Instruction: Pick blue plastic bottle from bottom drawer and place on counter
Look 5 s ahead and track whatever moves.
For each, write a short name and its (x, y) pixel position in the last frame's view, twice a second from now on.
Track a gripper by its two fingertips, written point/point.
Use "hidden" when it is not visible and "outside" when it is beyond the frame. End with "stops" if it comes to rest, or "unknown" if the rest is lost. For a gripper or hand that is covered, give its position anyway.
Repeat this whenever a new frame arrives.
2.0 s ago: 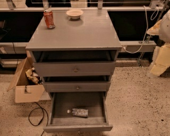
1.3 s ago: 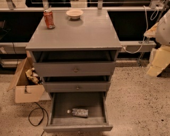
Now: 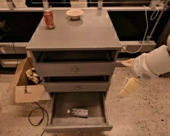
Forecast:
robot gripper: (118, 97)/(122, 63) (110, 102)/(113, 72) (101, 107)/(104, 79) (93, 108)/(97, 83) (89, 109)/(93, 85) (88, 111)/(92, 88) (87, 114)/(92, 93) (86, 115)/(91, 95) (84, 116)/(90, 97) (82, 116)/(88, 99) (80, 116)/(86, 99)

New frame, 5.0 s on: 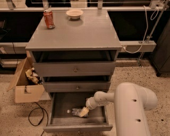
plastic water bottle: (79, 112) (79, 112) (78, 113) (78, 113) (78, 113) (79, 111) (85, 108) (87, 106) (87, 103) (85, 97) (85, 92)
robot gripper: (80, 116)/(86, 99) (78, 116)/(84, 100) (77, 116)/(82, 102) (76, 116)/(80, 105) (75, 116)/(78, 108) (76, 114)/(79, 106) (83, 112)/(83, 103) (86, 111)/(86, 101) (86, 108)/(86, 98) (83, 102)/(83, 91) (83, 97)/(82, 86)

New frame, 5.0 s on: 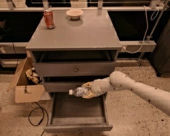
plastic water bottle: (85, 92) (86, 84) (87, 72) (89, 61) (89, 51) (89, 42) (89, 33) (89, 25) (87, 24) (87, 24) (91, 23)
robot gripper: (83, 97)/(82, 86) (83, 89)/(82, 78) (84, 78)/(83, 65) (86, 67)/(85, 54) (86, 57)/(85, 44) (85, 47)/(86, 34) (84, 37)/(86, 24) (84, 29)/(87, 16) (82, 28)/(86, 17) (81, 27)/(86, 17) (85, 26)/(89, 17)

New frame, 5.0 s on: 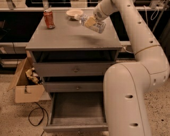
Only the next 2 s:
plastic water bottle: (91, 23) (92, 25) (92, 27) (93, 31) (93, 31)
robot gripper: (85, 26)/(89, 17) (86, 27)/(89, 18) (86, 28)/(90, 20) (83, 33)/(90, 17) (82, 34)/(91, 16)

